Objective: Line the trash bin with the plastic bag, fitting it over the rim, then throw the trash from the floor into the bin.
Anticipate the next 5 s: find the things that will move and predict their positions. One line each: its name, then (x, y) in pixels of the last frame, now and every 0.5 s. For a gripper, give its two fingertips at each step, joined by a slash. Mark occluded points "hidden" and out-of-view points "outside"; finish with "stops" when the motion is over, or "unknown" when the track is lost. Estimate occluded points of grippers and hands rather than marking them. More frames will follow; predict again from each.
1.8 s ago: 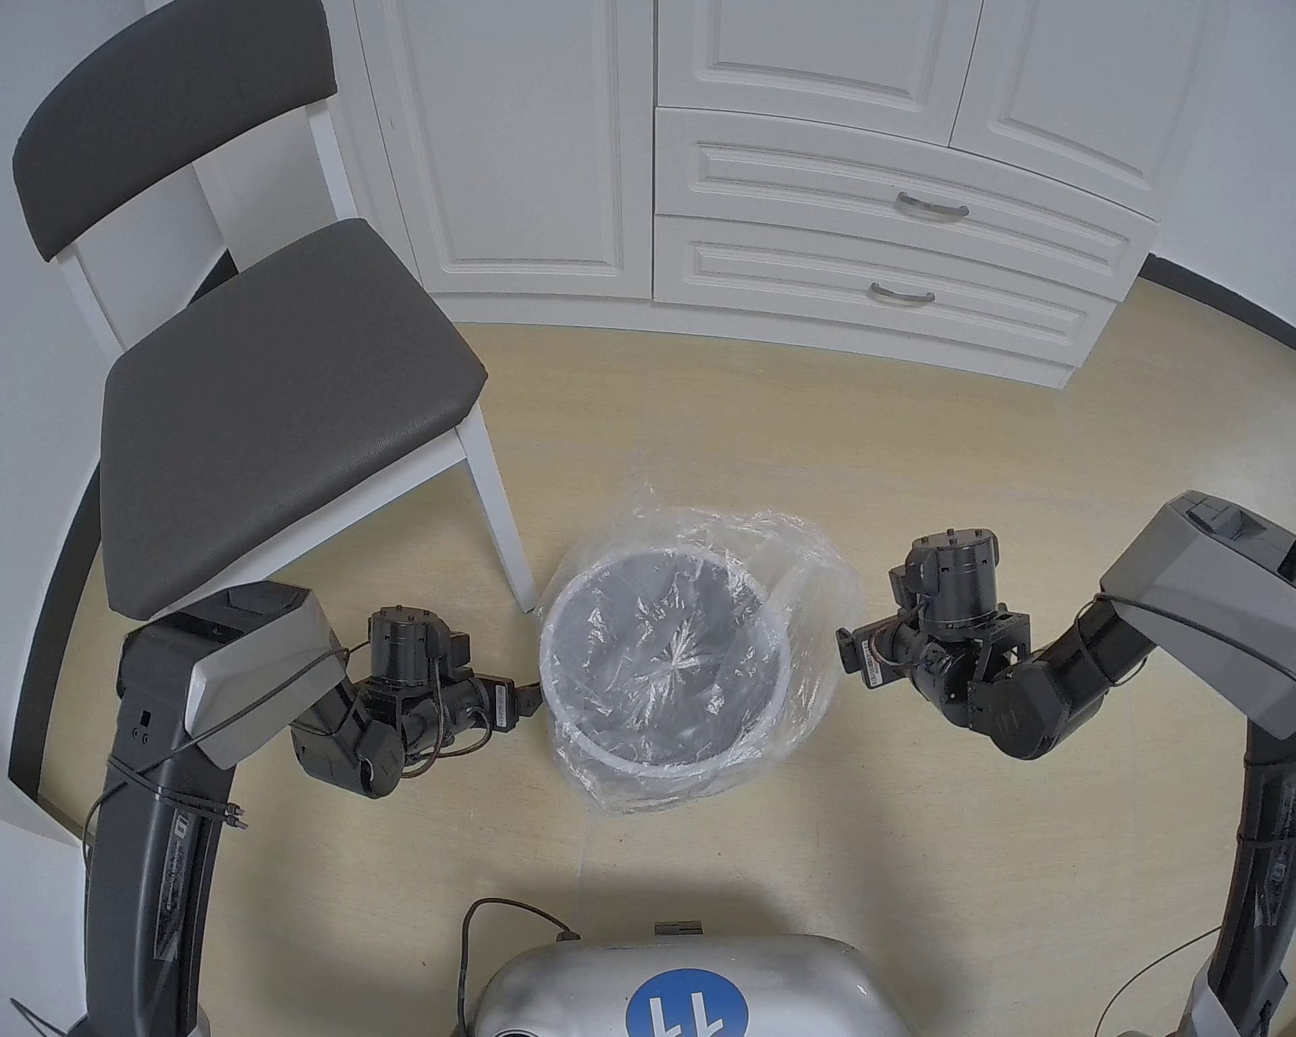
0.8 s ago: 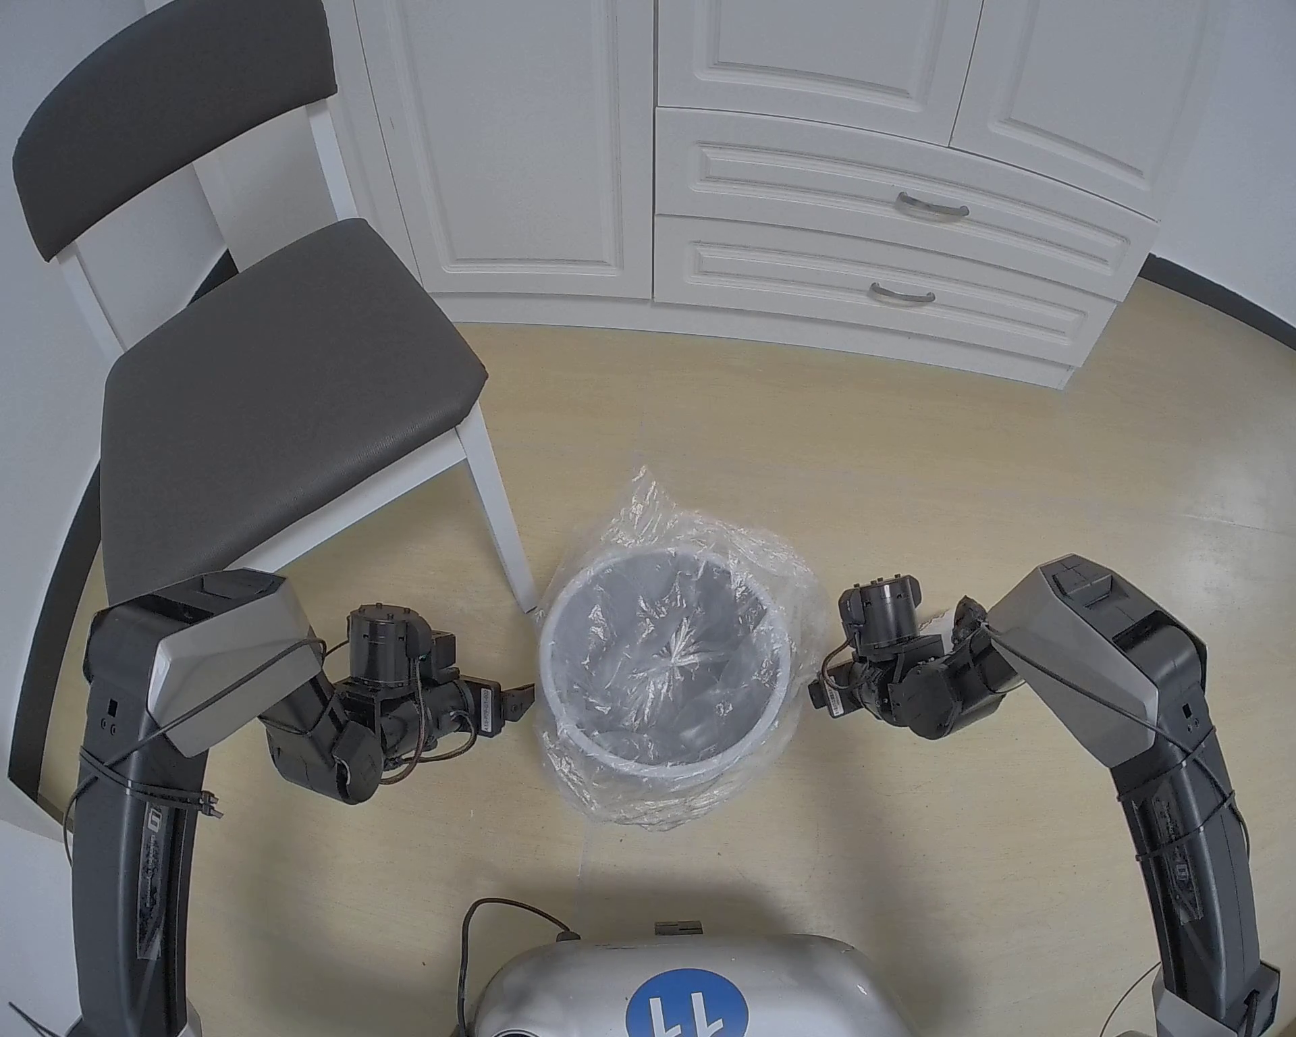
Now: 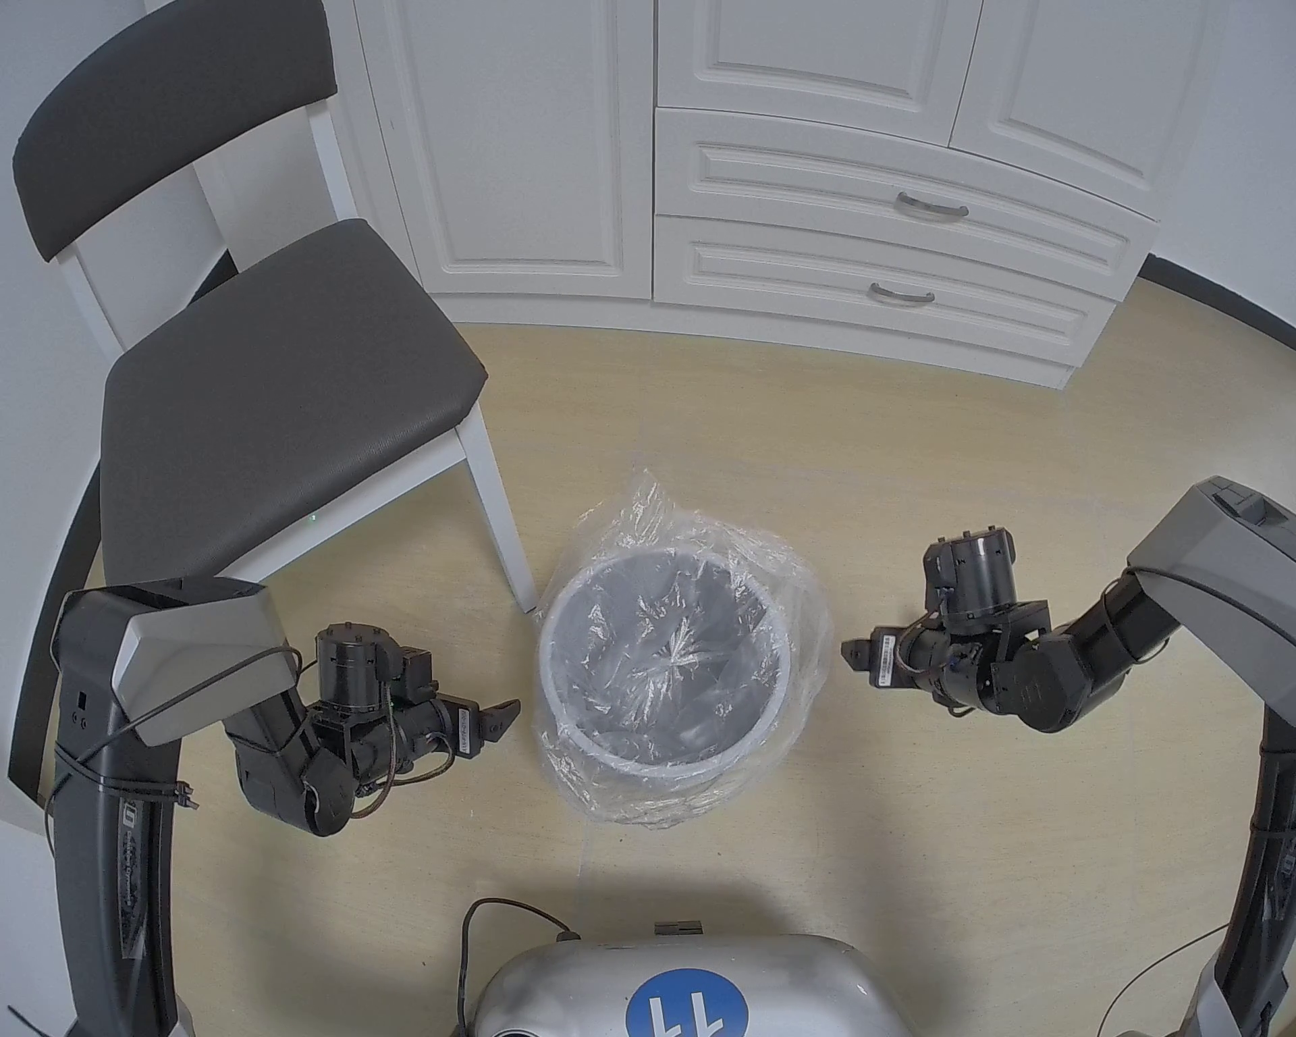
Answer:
clear plastic bag: (678, 660) (676, 662) (674, 664) (672, 666) (661, 673) stops
robot's left gripper: (435, 687)/(513, 705) (410, 676)/(491, 698) (401, 681)/(482, 703) (405, 688)/(485, 711) (412, 698)/(492, 721) (413, 701)/(493, 724) (406, 697)/(486, 727) (452, 708)/(521, 774) (508, 717)/(569, 788) (524, 725)/(560, 767) (541, 745)/(544, 749)
robot's right gripper: (851, 648)/(937, 648) (774, 564)/(844, 616) (781, 582)/(846, 633) (809, 620)/(813, 622) (801, 650)/(804, 652) (800, 669)/(817, 678) (805, 684)/(885, 692) (859, 670)/(946, 649) (879, 631)/(970, 600) (882, 628)/(973, 598) (876, 639)/(967, 608)

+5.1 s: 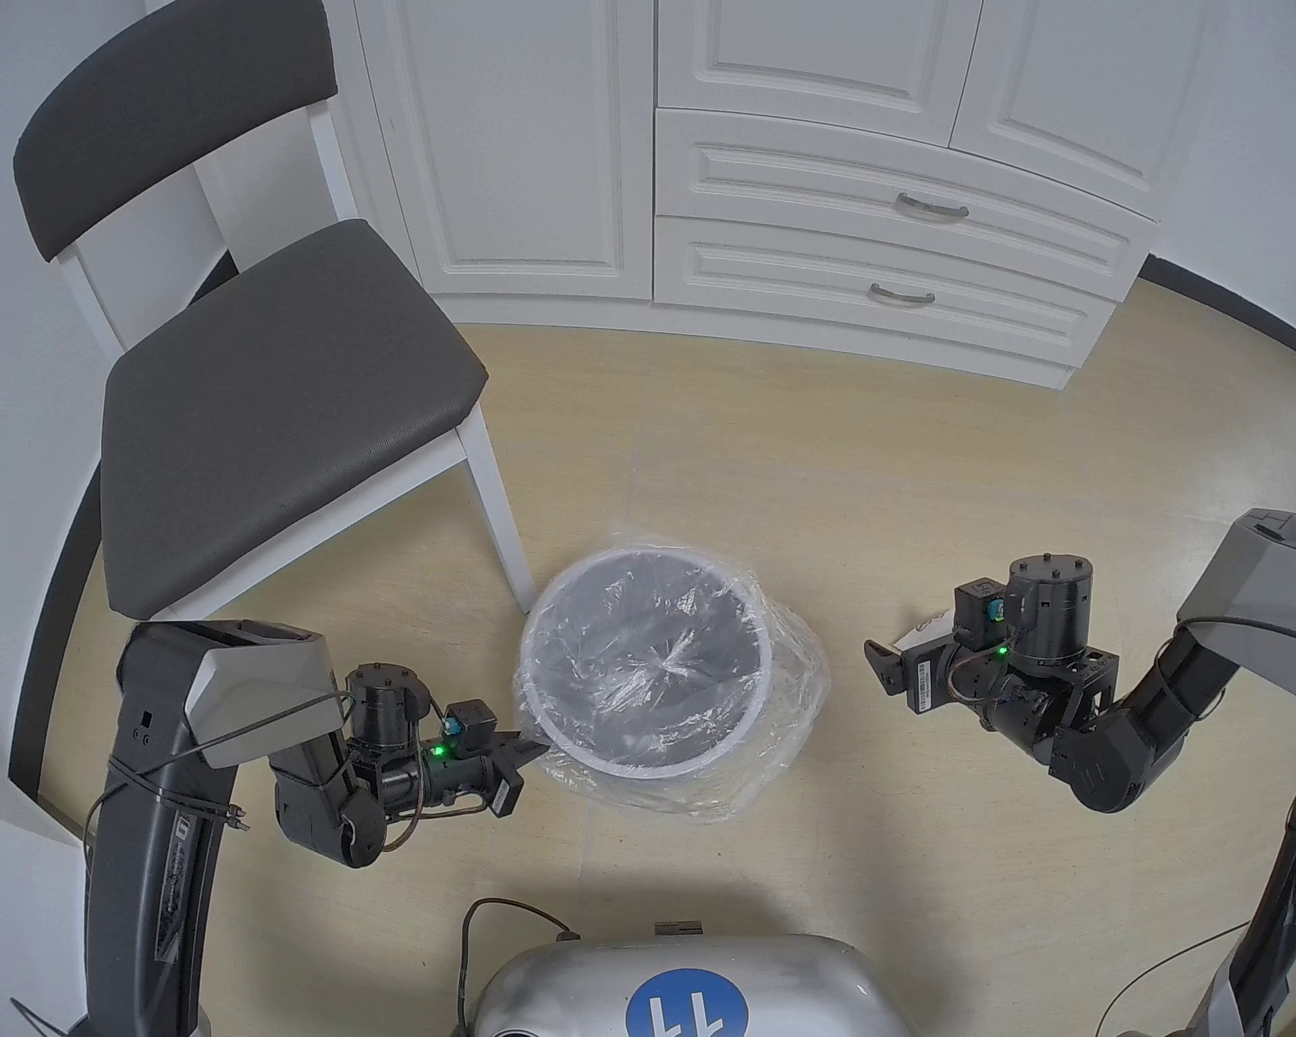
robot's left gripper: (544, 739)/(547, 743) (546, 704)/(549, 707) (544, 701)/(550, 707) (497, 692)/(547, 747) (454, 731)/(502, 800) (398, 701)/(460, 772) (354, 683)/(419, 750) (350, 681)/(415, 748) stops
robot's right gripper: (874, 645)/(964, 613) (862, 674)/(950, 639) (851, 679)/(939, 642) (835, 683)/(926, 642) (741, 631)/(844, 582) (651, 673)/(750, 615) (632, 699)/(722, 647) (686, 726)/(775, 671) (746, 748)/(834, 686) (723, 673)/(820, 625) (747, 663)/(841, 625)

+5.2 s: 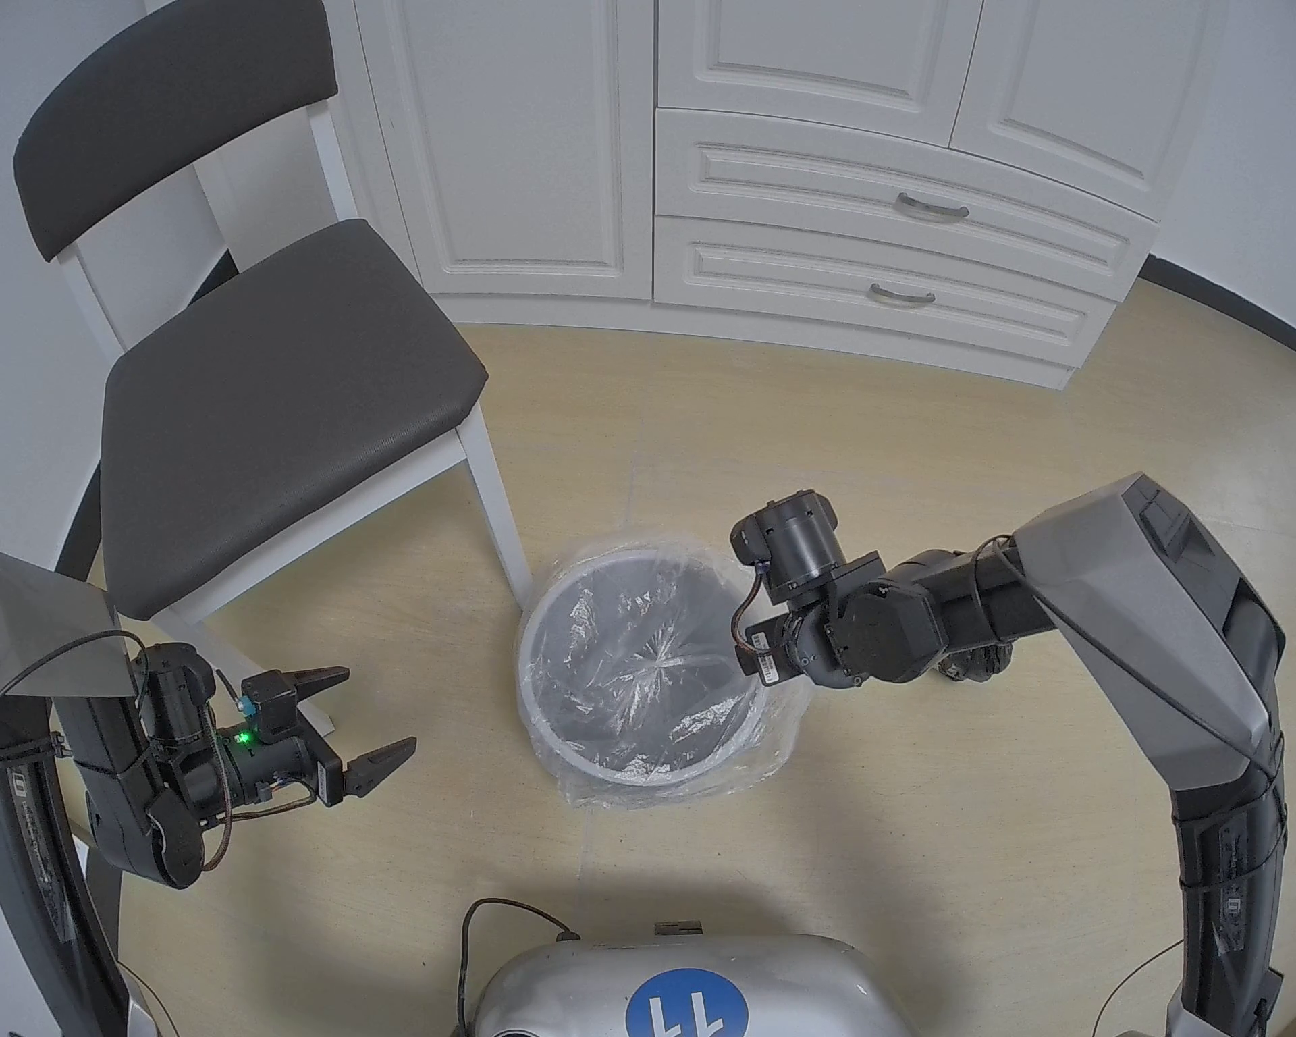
robot's left gripper: (344, 677)/(409, 743) (363, 681)/(428, 744) (374, 683)/(439, 744) (373, 682)/(438, 742) (387, 689)/(451, 743) (406, 593)/(481, 615) (475, 544)/(548, 550) (495, 598)/(564, 602) (479, 638)/(550, 653) (445, 638)/(516, 651) (449, 636)/(522, 652)
robot's right gripper: (760, 647)/(855, 611) (759, 659)/(860, 624) (809, 662)/(906, 642) (789, 693)/(879, 684) (788, 716)/(870, 715) (809, 719)/(892, 720) (816, 702)/(900, 705) (823, 694)/(907, 697) (810, 701)/(894, 703) (767, 720)/(849, 722) (763, 733)/(845, 732)

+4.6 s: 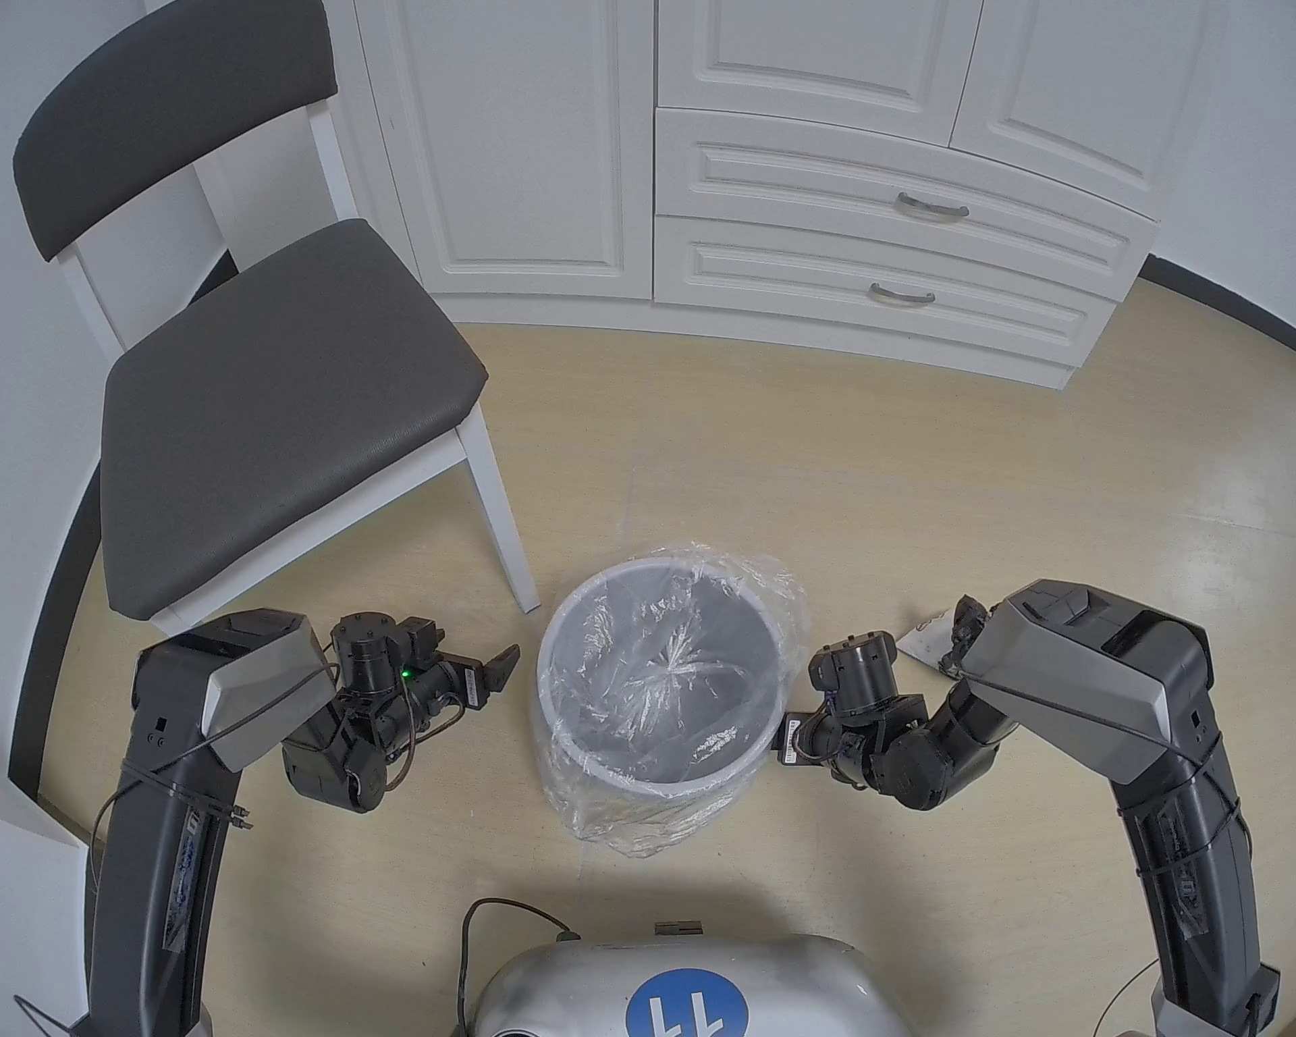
robot's left gripper: (443, 636)/(514, 651) (448, 636)/(521, 653) (425, 641)/(501, 664) (413, 648)/(492, 672) (412, 646)/(491, 670) (414, 650)/(493, 677) (419, 675)/(497, 707) (478, 735)/(549, 789) (486, 707)/(562, 747) (479, 715)/(556, 756) (434, 748)/(515, 799)
robot's right gripper: (766, 726)/(848, 727) (767, 739)/(850, 736) (822, 680)/(907, 677) (798, 584)/(870, 624) (786, 612)/(857, 649) (767, 657)/(837, 689) (767, 676)/(837, 704) (770, 683)/(841, 709) (771, 684)/(842, 710) (782, 687)/(857, 705) (863, 652)/(950, 629)

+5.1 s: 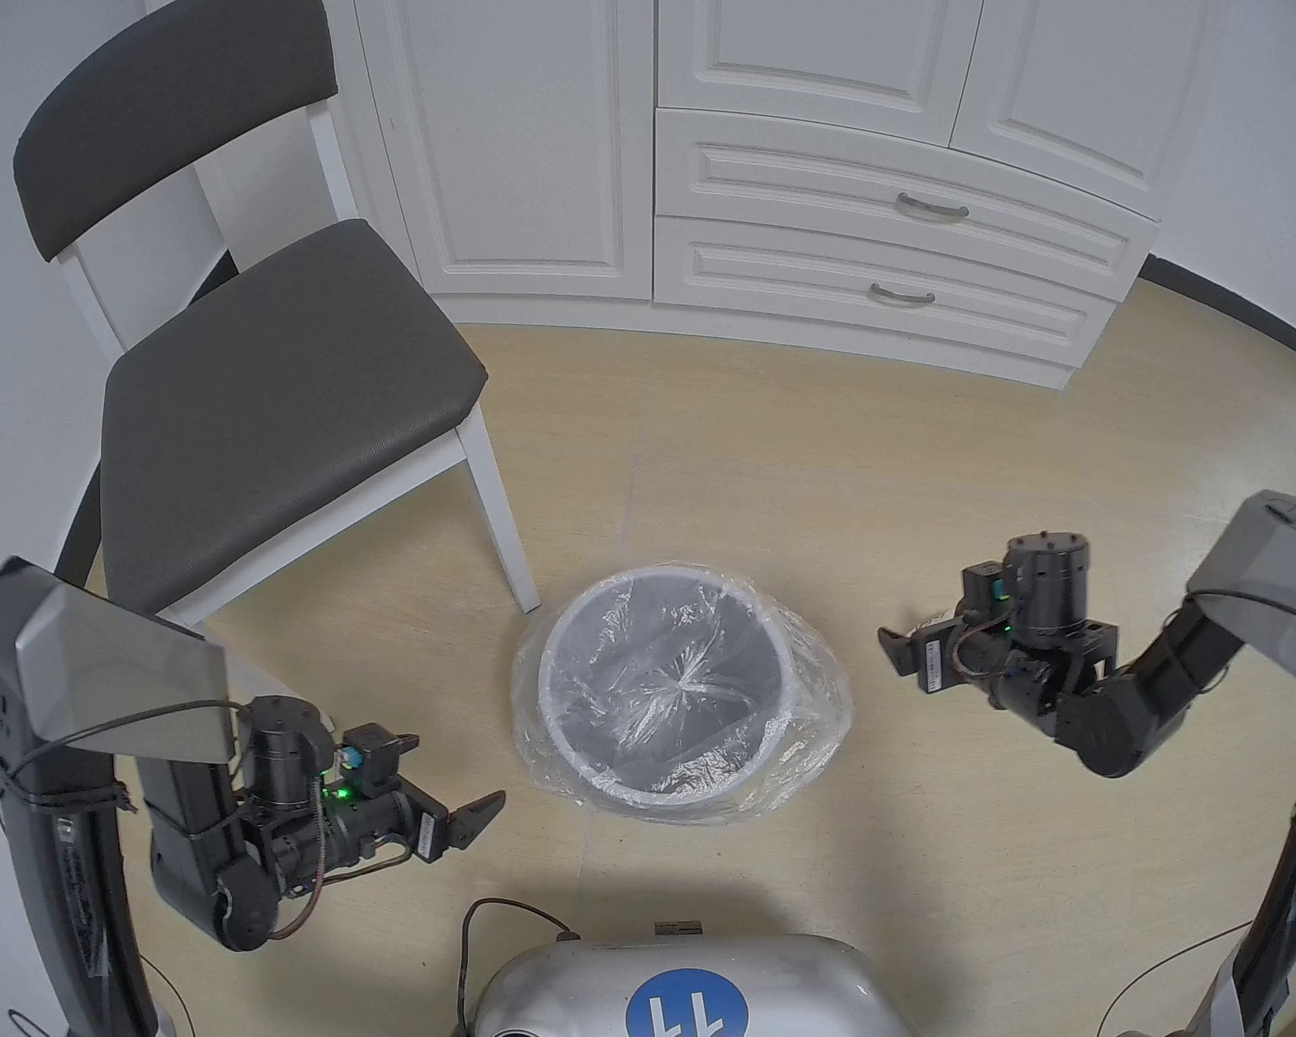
crumpled black and white trash: (956, 640) (956, 640) (956, 640) (956, 640) (956, 640) (952, 644) (958, 567) (877, 582) (765, 616) (697, 655) (669, 692)
robot's left gripper: (415, 745)/(498, 798) (316, 721)/(408, 775) (288, 681)/(384, 735) (278, 675)/(375, 726) (275, 672)/(372, 724) (272, 670)/(369, 721) (268, 664)/(365, 715) (251, 641)/(351, 694) (233, 616)/(336, 676) (222, 606)/(326, 673) (219, 605)/(323, 671)
robot's right gripper: (888, 632)/(977, 605) (986, 589)/(1069, 568) (943, 597)/(1018, 588) (948, 619)/(1017, 617) (950, 639)/(1016, 638) (983, 641)/(988, 641) (1015, 565)/(1020, 565) (931, 575)/(938, 572) (833, 563)/(842, 561) (721, 618)/(729, 615) (709, 662)/(717, 660)

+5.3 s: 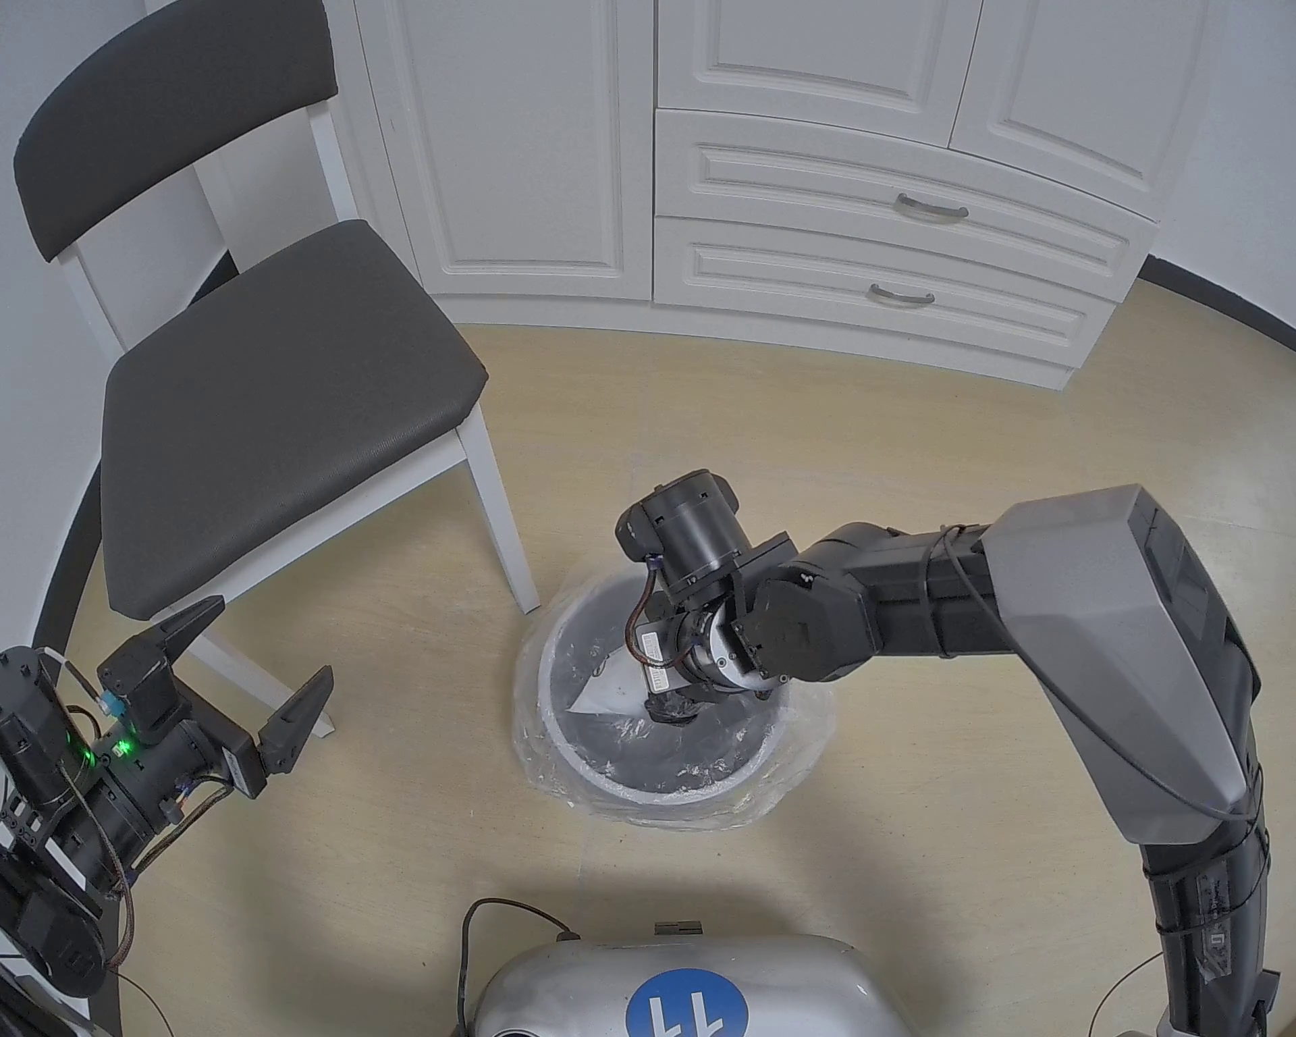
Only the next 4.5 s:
crumpled black and white trash: (656, 670) (650, 650) (664, 681) (679, 711) (676, 720) (665, 676) (661, 663) (659, 681) (663, 698) (669, 714)
robot's right gripper: (690, 642)/(698, 640) (684, 620)/(692, 618) (726, 672)/(733, 669) (706, 690)/(713, 687) (700, 709)/(707, 706) (694, 628)/(701, 625) (695, 643)/(701, 641) (692, 663)/(699, 660) (710, 684)/(718, 680) (636, 674)/(732, 636)

